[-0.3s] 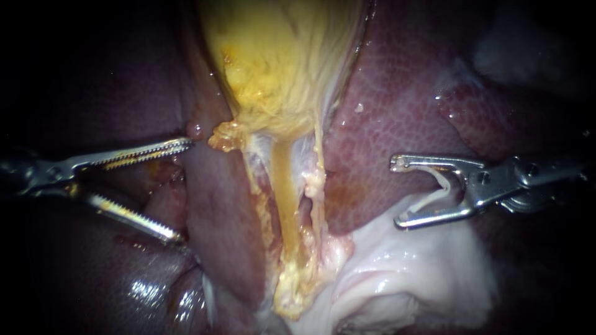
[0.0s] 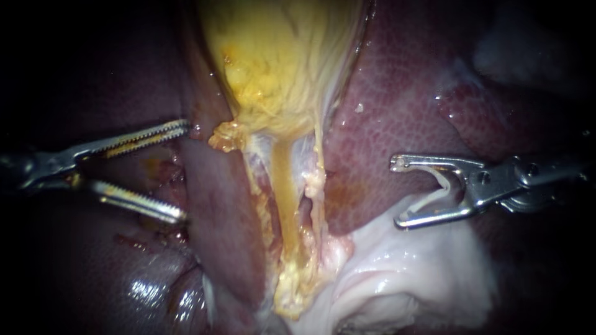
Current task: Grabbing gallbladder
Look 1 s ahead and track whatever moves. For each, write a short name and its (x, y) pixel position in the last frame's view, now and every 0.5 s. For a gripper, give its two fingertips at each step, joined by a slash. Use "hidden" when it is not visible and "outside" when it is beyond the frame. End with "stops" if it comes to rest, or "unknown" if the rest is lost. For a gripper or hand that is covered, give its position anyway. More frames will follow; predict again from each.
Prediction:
left gripper: (187, 126)/(185, 218) (229, 115)/(228, 194) (242, 131)/(245, 144)

